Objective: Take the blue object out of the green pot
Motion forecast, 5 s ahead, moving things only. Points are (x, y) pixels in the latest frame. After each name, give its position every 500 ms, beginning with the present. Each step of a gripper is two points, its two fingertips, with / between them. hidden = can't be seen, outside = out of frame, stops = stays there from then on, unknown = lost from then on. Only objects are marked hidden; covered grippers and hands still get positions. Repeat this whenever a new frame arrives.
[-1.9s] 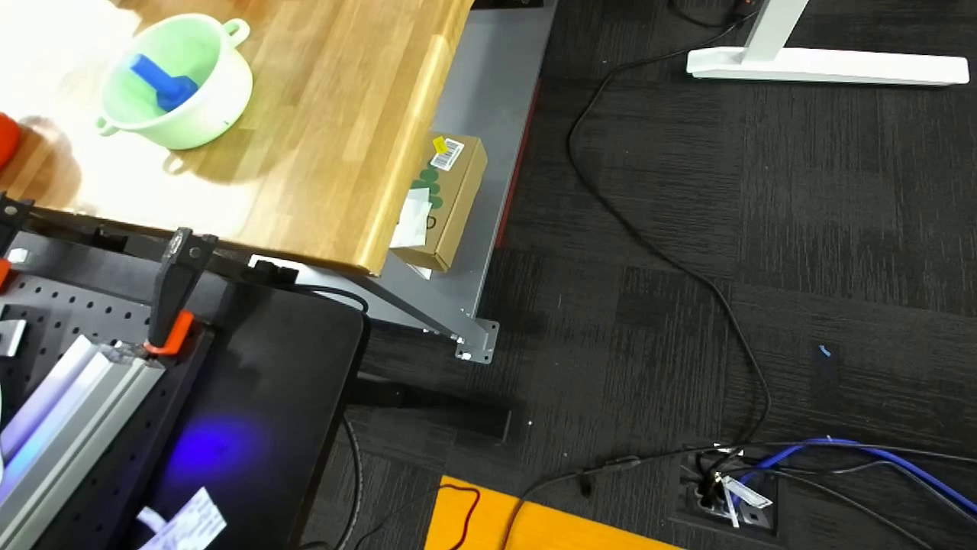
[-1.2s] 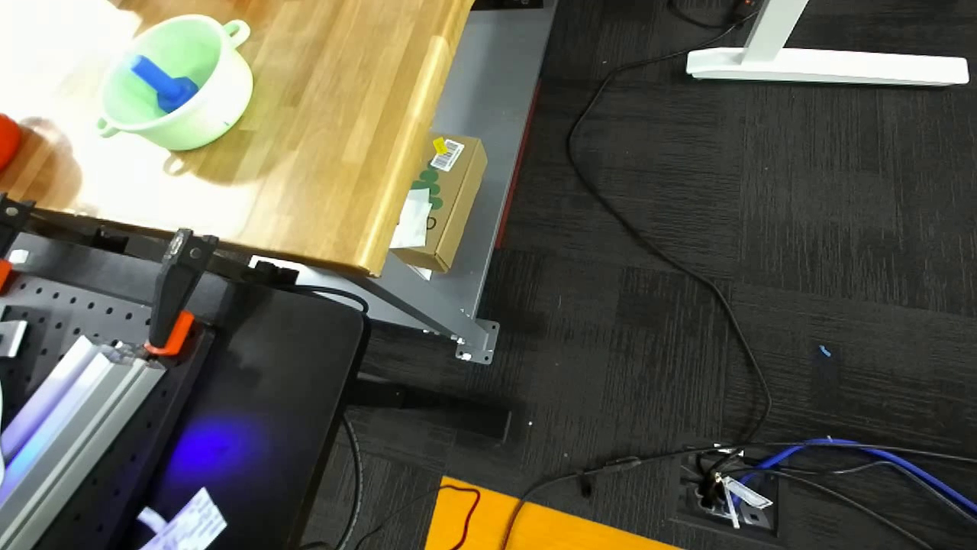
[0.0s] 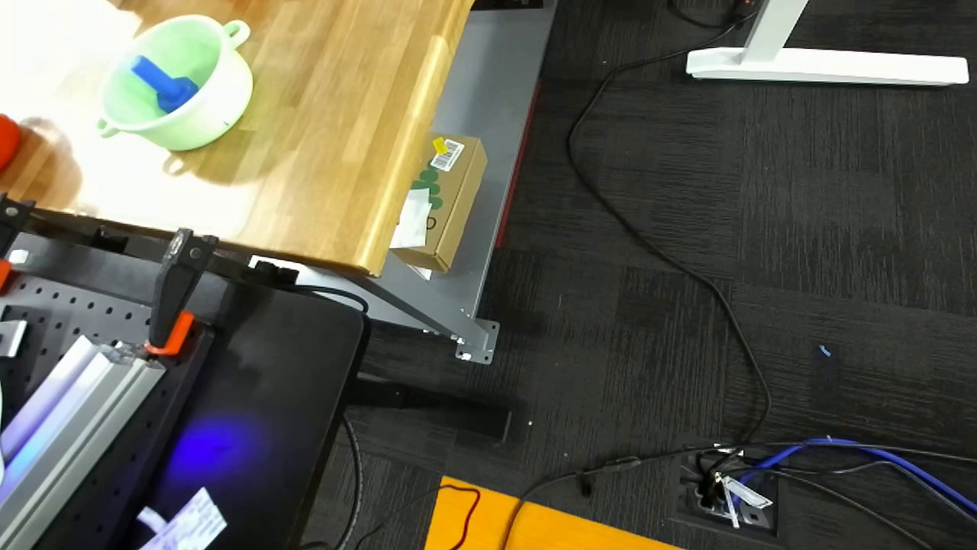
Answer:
black two-finger gripper: outside outside outside outside (60, 27)/(153, 39) (60, 25)/(151, 38) (89, 40)/(169, 50) (116, 58)/(189, 65) (118, 49)/(188, 57) (113, 52)/(183, 59) (111, 62)/(182, 69)

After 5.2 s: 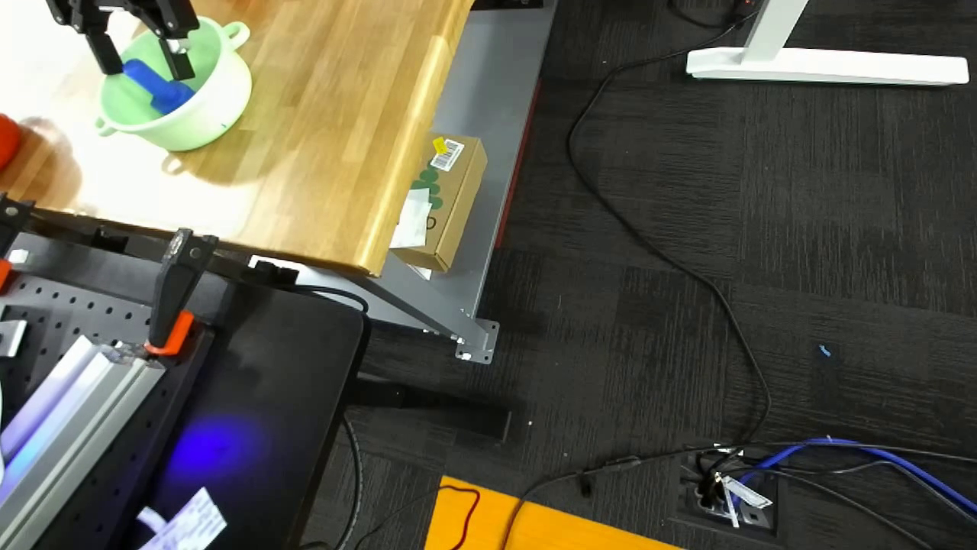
blue toy bolt: (160, 89) (162, 88) (169, 87) (157, 76) (106, 61) (81, 76) (61, 95) (42, 113) (60, 120) (77, 126) (87, 130)
black two-finger gripper: (113, 70)/(183, 76) (125, 77)/(178, 81) (140, 82)/(168, 84) (125, 68)/(151, 70) (69, 57)/(98, 57) (45, 74)/(74, 71) (27, 97)/(54, 89) (11, 118)/(37, 105) (12, 118)/(50, 98) (14, 119)/(63, 91) (13, 113)/(61, 81)

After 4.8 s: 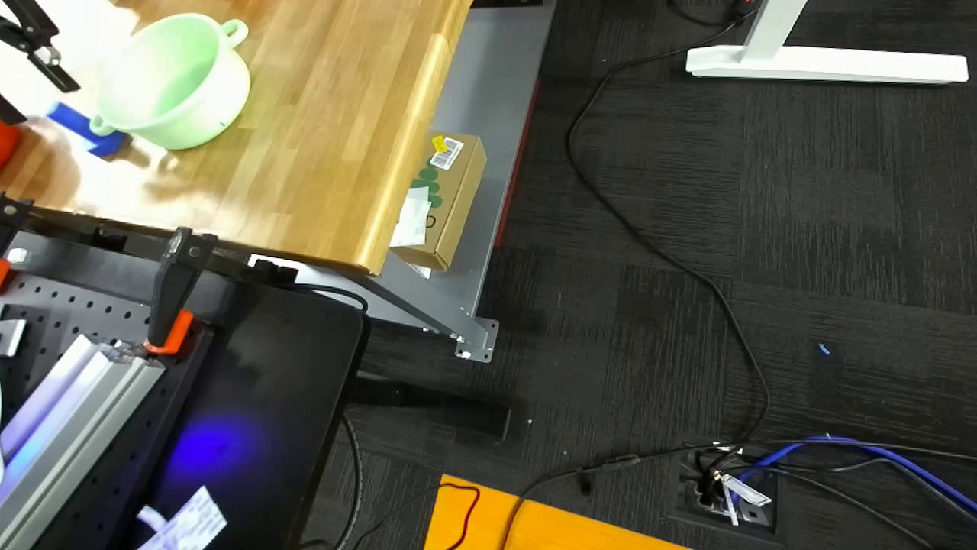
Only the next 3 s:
black two-finger gripper: (15, 119)/(70, 87) (10, 105)/(48, 73) (5, 90)/(25, 59) (0, 76)/(5, 46) outside (0, 18)/(23, 2) outside

